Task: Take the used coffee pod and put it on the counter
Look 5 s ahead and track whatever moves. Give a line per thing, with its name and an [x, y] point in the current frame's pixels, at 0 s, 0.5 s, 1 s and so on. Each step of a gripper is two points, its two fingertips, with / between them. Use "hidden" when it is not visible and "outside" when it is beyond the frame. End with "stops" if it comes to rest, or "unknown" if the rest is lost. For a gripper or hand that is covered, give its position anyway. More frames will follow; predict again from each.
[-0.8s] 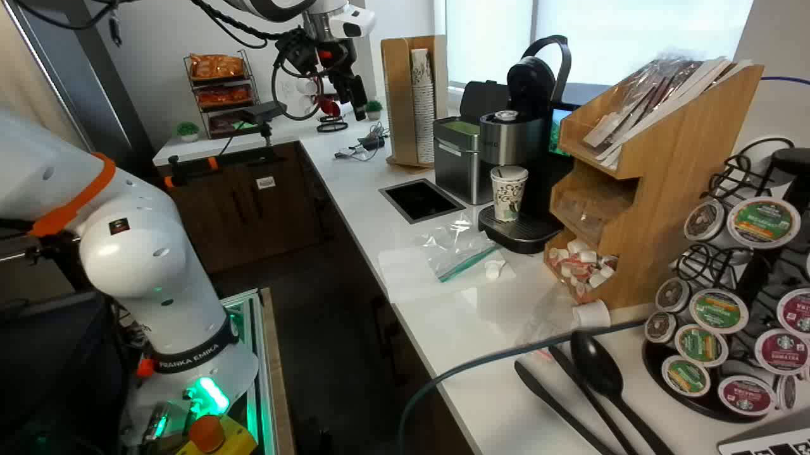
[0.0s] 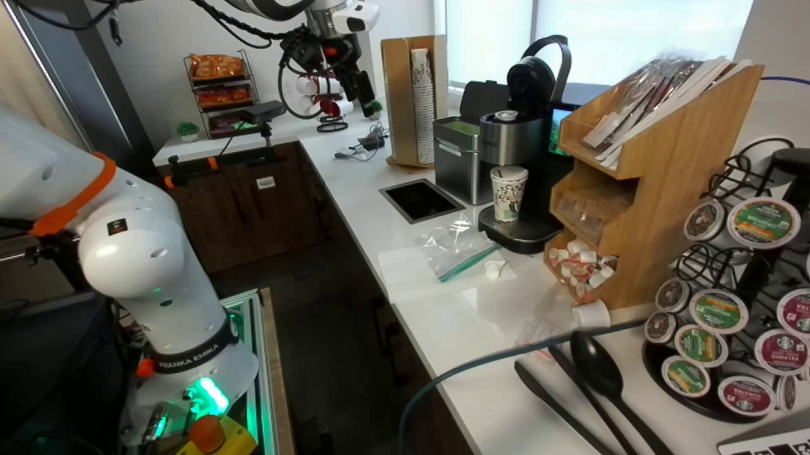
white coffee pod: [505, 121] [505, 121] [505, 121] [505, 121] [505, 121] [505, 121] [505, 121] [505, 121] [505, 121] [505, 121] [504, 102]
gripper: [371, 116]/[355, 102] [438, 93]/[414, 83] [493, 99]/[469, 86] [499, 100]/[474, 89] [516, 112]/[490, 104] [521, 110]/[497, 101] [521, 116]/[498, 106] [515, 117]/[495, 108] [515, 117]/[496, 110] [514, 117]/[502, 113] [512, 96]/[500, 93]

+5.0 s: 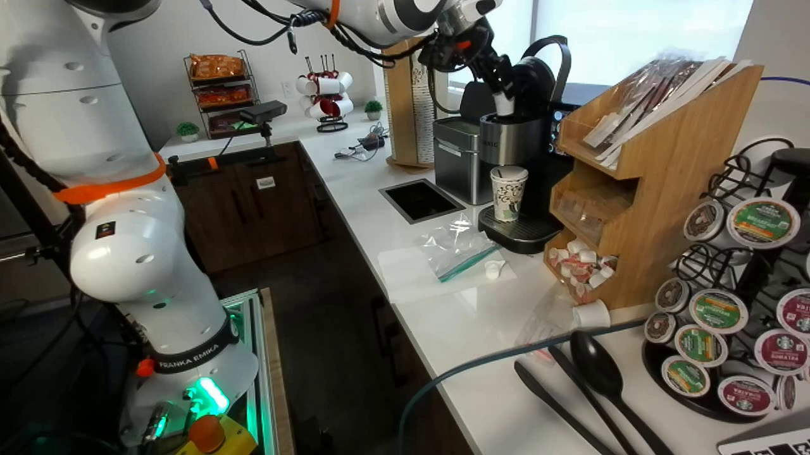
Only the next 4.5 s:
white coffee pod: [504, 102] [469, 82] [433, 135] [427, 178] [435, 202] [446, 210] stops
gripper: [512, 96]/[500, 93] [478, 74]/[466, 68] [426, 132]/[418, 124] [432, 177]/[427, 165] [439, 201]/[433, 190] [446, 214]/[438, 204] [455, 210]/[446, 202] [454, 213]/[444, 205] [460, 204]/[443, 191] [434, 191]/[421, 178]

